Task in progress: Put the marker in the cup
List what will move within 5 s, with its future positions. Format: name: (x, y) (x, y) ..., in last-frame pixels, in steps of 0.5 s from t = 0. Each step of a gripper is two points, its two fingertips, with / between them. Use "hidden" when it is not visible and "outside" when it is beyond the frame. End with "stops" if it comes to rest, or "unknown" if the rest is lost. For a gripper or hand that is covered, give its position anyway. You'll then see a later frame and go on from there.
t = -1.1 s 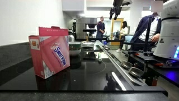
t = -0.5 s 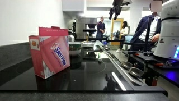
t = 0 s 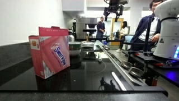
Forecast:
green and white marker: (100, 57) (100, 57) (100, 57) (100, 57) (100, 57) (100, 57) (96, 57) (91, 53) (85, 41) (82, 33) (79, 32)
gripper: (106, 21)/(115, 22) (103, 30)/(115, 31) (97, 39)/(111, 41) (94, 49)/(109, 48) (90, 55)/(104, 55) (90, 59)/(103, 58) (91, 59)/(98, 59) (91, 57)/(94, 57) (81, 36)/(84, 37) (81, 23)/(84, 24) (77, 23)/(80, 23)

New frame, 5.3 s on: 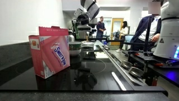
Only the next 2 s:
green and white marker: (77, 32) (73, 35) (71, 41) hidden hidden
gripper: (73, 26)/(76, 26) (70, 31)/(72, 31) (67, 35)/(73, 35) (65, 34)/(74, 34) (70, 33)/(78, 33)

